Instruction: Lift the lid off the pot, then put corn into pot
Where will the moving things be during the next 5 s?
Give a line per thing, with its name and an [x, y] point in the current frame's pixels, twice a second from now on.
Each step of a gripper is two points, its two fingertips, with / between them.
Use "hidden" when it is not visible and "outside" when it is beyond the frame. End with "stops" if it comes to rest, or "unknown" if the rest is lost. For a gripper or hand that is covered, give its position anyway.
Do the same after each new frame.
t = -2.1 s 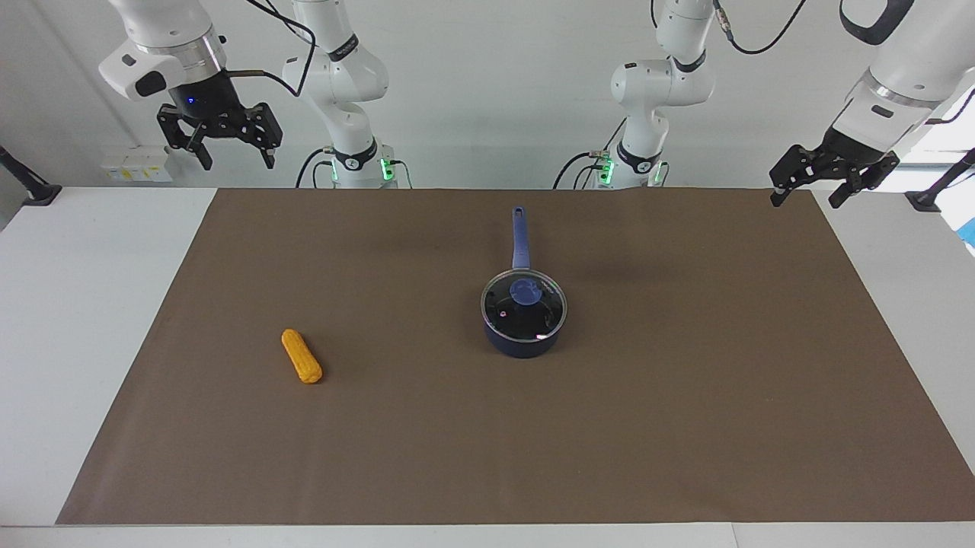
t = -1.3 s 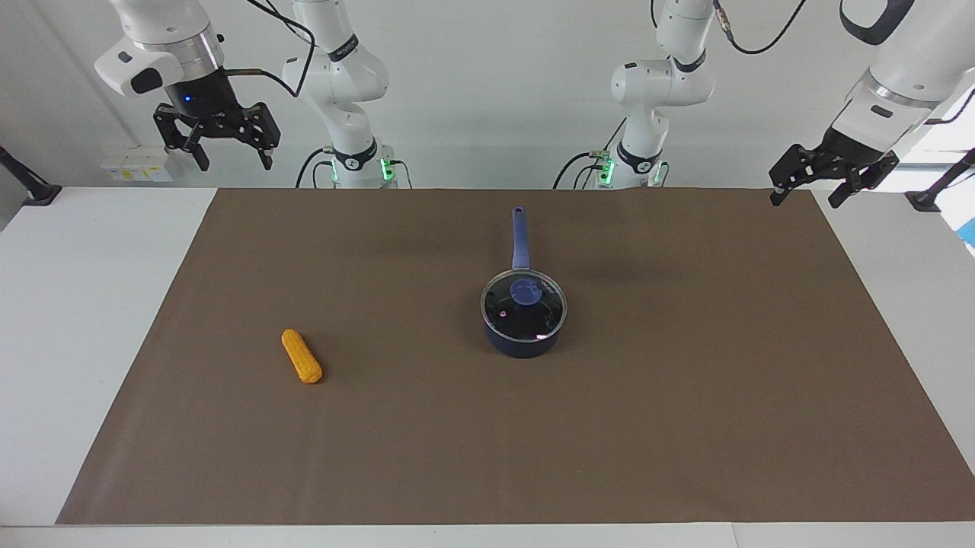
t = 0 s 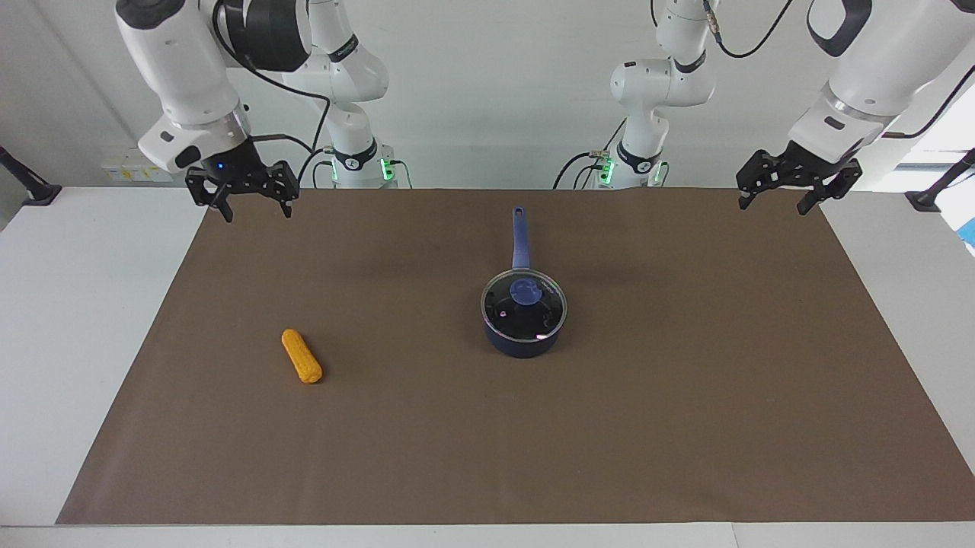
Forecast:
yellow corn cob: [302, 356] [302, 356] [302, 356] [302, 356] [302, 359] [302, 361] [302, 361] [302, 361] [301, 360] [296, 356] [283, 325]
robot's left gripper: [745, 205]/[800, 210] [690, 220]/[744, 227] [626, 241]/[677, 246] [569, 273]/[616, 275] [530, 290]/[575, 287] [509, 286]/[554, 282] [507, 289]/[551, 284] [504, 297]/[546, 291] [504, 297]/[547, 291] [517, 300]/[541, 297] [530, 294]/[550, 290]
robot's right gripper: [232, 220]/[286, 216] [251, 291]/[300, 277] [267, 347]/[309, 323] [273, 363]/[312, 338] [278, 373]/[314, 349] [290, 368]/[306, 358] [290, 368]/[306, 358] [291, 368]/[306, 358] [291, 368]/[306, 358] [284, 363]/[300, 353] [272, 336]/[289, 326]

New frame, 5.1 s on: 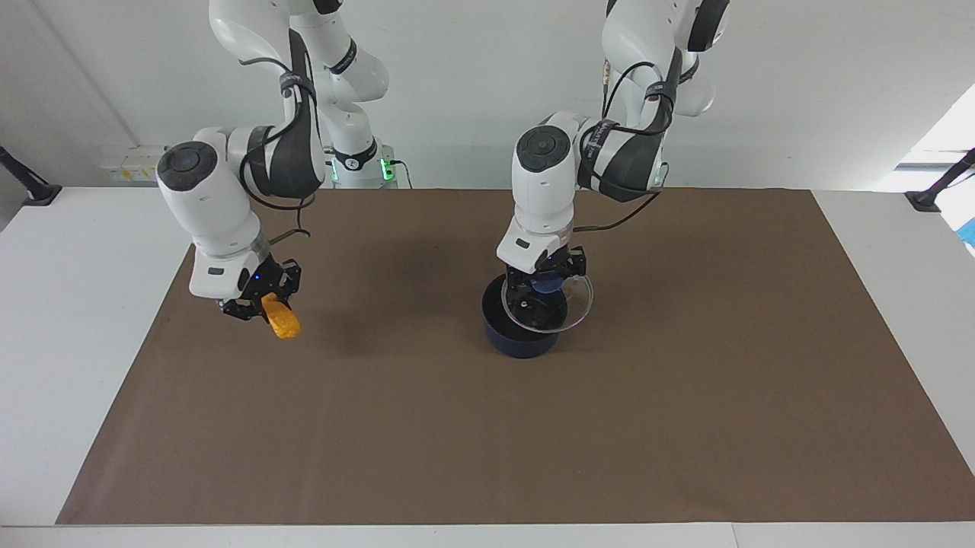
yellow corn cob: [279, 314] [274, 265] [370, 256] [467, 273] [517, 298] [529, 306] [528, 305] [529, 308] [529, 312] [524, 317] [521, 320]
glass lid with blue knob: [547, 298] [599, 297] [679, 291] [715, 270] [718, 262] [724, 270] [732, 287] [740, 299] [734, 304] stops
robot's left gripper: [536, 291]/[556, 288] [588, 292]/[609, 286] [666, 287]/[687, 280] [709, 265]/[730, 260] [707, 256]/[726, 251] [721, 267]/[736, 258] [718, 293]/[730, 283] [734, 303]/[744, 292] [731, 307]/[752, 284] [730, 300]/[761, 281] [727, 282]/[768, 271]
robot's right gripper: [267, 319]/[285, 309] [265, 268]/[285, 261] [361, 256]/[381, 252] [458, 271]/[476, 267] [518, 305]/[535, 301] [518, 307]/[534, 304] [520, 304]/[536, 300] [518, 308]/[534, 304] [518, 312]/[534, 309] [508, 313]/[540, 306] [499, 309]/[542, 299]

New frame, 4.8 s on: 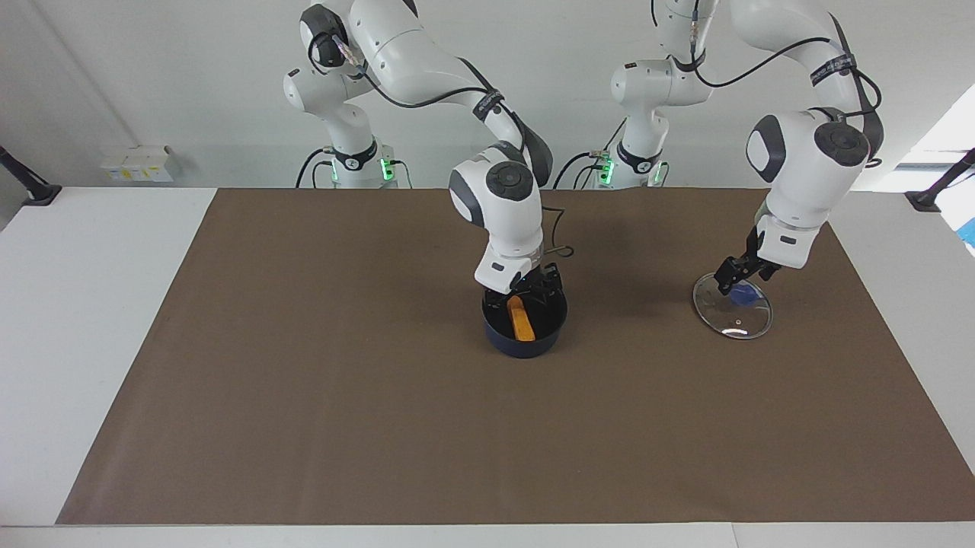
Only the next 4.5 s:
robot's left gripper: [726, 293]/[763, 279] [733, 257]/[779, 252] [748, 222]/[799, 222] [759, 200]/[812, 200] [760, 194]/[814, 195] stops
robot's right gripper: [503, 312]/[544, 303] [457, 290]/[504, 284] [343, 256]/[394, 256] [261, 237]/[313, 242] [244, 185]/[298, 191] [237, 174]/[292, 178] [219, 164]/[276, 165] [214, 164]/[273, 164] stops

